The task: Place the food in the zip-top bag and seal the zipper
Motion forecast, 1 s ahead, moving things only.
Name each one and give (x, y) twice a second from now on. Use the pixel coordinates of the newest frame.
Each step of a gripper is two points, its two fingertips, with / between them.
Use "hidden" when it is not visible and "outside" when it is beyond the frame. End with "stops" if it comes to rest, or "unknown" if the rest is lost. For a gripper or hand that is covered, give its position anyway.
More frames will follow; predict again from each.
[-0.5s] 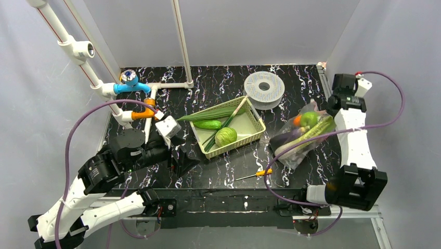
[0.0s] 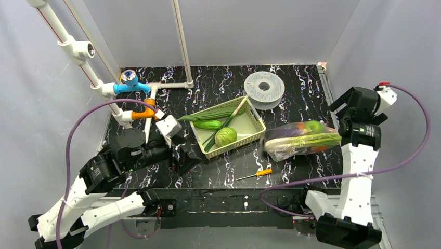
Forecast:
robot's left gripper: (190, 139)/(203, 159) (177, 131)/(191, 152) (129, 118)/(147, 143)
robot's right gripper: (339, 107)/(357, 125) (313, 92)/(329, 103) (328, 97)/(347, 105)

